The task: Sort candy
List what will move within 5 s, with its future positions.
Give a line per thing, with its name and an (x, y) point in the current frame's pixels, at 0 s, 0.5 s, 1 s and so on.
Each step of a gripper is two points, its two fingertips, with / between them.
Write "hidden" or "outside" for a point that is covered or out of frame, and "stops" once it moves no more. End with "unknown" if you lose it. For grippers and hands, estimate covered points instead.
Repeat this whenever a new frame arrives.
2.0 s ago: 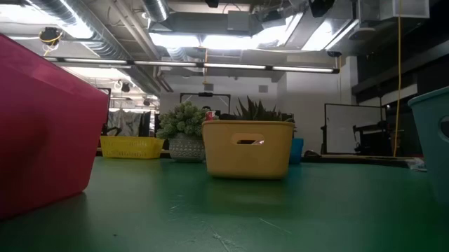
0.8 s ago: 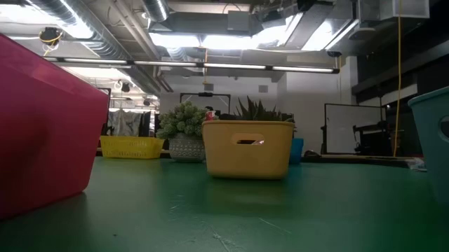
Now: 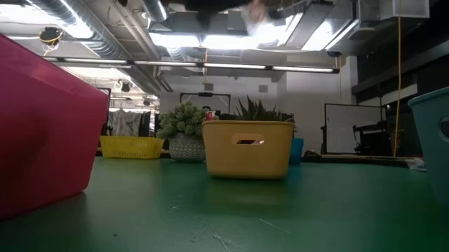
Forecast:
orange candy in clear wrapper: (257, 15) (177, 86) (139, 105) hidden hidden hidden hidden hidden hidden hidden hidden
small teal candy in clear wrapper: (417, 165) (417, 165) (417, 165) (417, 165) (417, 165) (417, 165) (417, 165) (417, 165) (417, 165) (410, 165) (378, 151)
robot's left gripper: outside (182, 74)/(183, 74) (141, 95)/(143, 96) (137, 97)/(142, 99) (143, 99)/(148, 100) (143, 99)/(148, 100) (148, 98)/(153, 99) (149, 98)/(154, 99) (149, 98)/(154, 99) (149, 98)/(154, 99) (153, 98)/(157, 98)
robot's right gripper: outside (313, 47)/(313, 50) (342, 93)/(343, 92) (366, 103)/(372, 100) (398, 121)/(410, 113) (400, 139)/(418, 132) (410, 147)/(430, 139) (413, 168)/(435, 162) (417, 174)/(435, 169) (416, 173)/(423, 171) (380, 156)/(386, 157)

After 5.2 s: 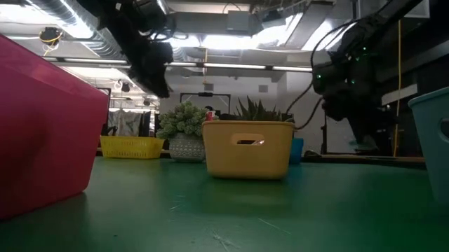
small teal candy in clear wrapper: (365, 145) (337, 126) (297, 88) (255, 27) (245, 23) (243, 22) (243, 22) (241, 22) stops
robot's left gripper: (164, 96)/(167, 96) (191, 77)/(191, 74) (205, 54)/(204, 50) (215, 18)/(212, 12) outside (246, 19)/(248, 9) (245, 23)/(246, 11) (245, 21)/(246, 14) stops
robot's right gripper: (362, 144)/(367, 146) (338, 124)/(342, 128) (305, 94)/(307, 100) (264, 32)/(263, 41) (248, 21)/(247, 30) (248, 21)/(247, 30) (248, 21)/(247, 30) (244, 23)/(244, 32) (243, 25)/(243, 34) (244, 24)/(243, 32) (244, 22)/(243, 38)

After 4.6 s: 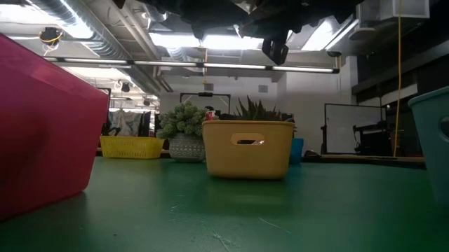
small teal candy in clear wrapper: (239, 22) (239, 21) (213, 40) (155, 81) (128, 92) hidden hidden hidden hidden hidden hidden
robot's left gripper: (245, 18)/(245, 17) (245, 18)/(245, 17) (229, 25)/(229, 24) (152, 79)/(153, 79) (131, 87)/(133, 88) (128, 87)/(133, 90) (114, 98)/(121, 93) (85, 96)/(89, 92) (58, 113)/(60, 110) (39, 137)/(43, 137) (43, 160)/(47, 161)
robot's right gripper: (244, 24)/(243, 32) (244, 20)/(243, 41) (269, 3)/(263, 29) (295, 58)/(292, 73) (297, 61)/(294, 75) (298, 61)/(296, 76) (302, 64)/(299, 78) (304, 65)/(301, 79) (304, 65)/(301, 79) (303, 65)/(300, 79) (301, 63)/(297, 77)

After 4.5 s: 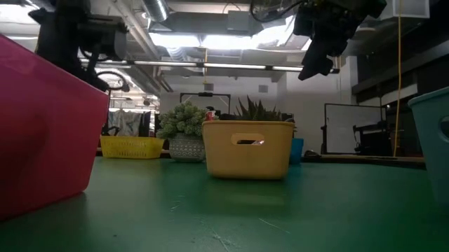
dark brown candy packet: hidden hidden hidden (116, 141) (87, 100) (57, 58) (28, 27) (7, 35) hidden hidden hidden
robot's left gripper: (39, 137)/(43, 137) (43, 160)/(47, 161) (77, 158)/(81, 157) (121, 143)/(124, 140) (142, 96)/(145, 87) (88, 39)/(89, 24) outside outside outside outside outside
robot's right gripper: (303, 65)/(300, 79) (301, 63)/(297, 77) (301, 63)/(297, 77) (323, 35)/(316, 51) (355, 24)/(344, 41) (356, 42)/(341, 60) (361, 75)/(345, 89) (370, 89)/(353, 103) (378, 75)/(359, 89) (378, 70)/(359, 85) (379, 70)/(360, 85)

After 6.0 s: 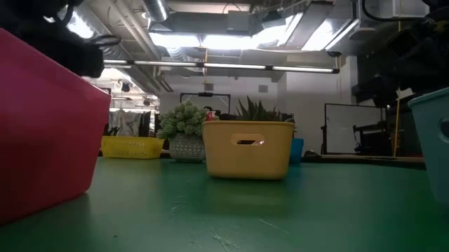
brown wrapped candy: hidden hidden hidden hidden (95, 155) (78, 100) (42, 49) (7, 34) hidden hidden hidden
robot's left gripper: (76, 135)/(79, 129) (65, 141)/(67, 136) (59, 158)/(60, 157) (58, 165)/(59, 166) (77, 160)/(78, 158) (120, 104)/(121, 95) outside outside (141, 44)/(143, 16) (153, 41)/(152, 23) (86, 106)/(84, 99)

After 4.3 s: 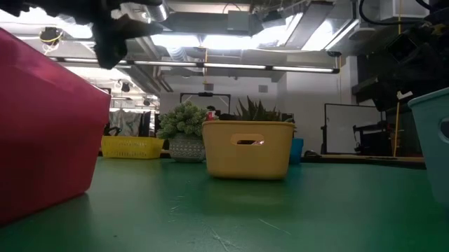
white and teal candy bar: hidden hidden hidden hidden hidden hidden hidden hidden (111, 130) (137, 93) (145, 80)
robot's left gripper: (161, 29)/(159, 5) (115, 80)/(115, 70) (70, 125)/(68, 121) (42, 140)/(36, 138) (36, 151)/(30, 152) (33, 163)/(26, 165) (28, 168)/(22, 170) (32, 165)/(28, 166) (81, 145)/(78, 142) (139, 99)/(138, 90) (149, 86)/(149, 76)
robot's right gripper: (379, 79)/(361, 93) (379, 79)/(361, 94) (379, 79)/(361, 93) (379, 79)/(361, 94) (379, 79)/(361, 94) (379, 80)/(361, 94) (379, 80)/(361, 94) (379, 80)/(361, 94) (375, 67)/(357, 84) (373, 6)/(353, 26) outside/(331, 6)

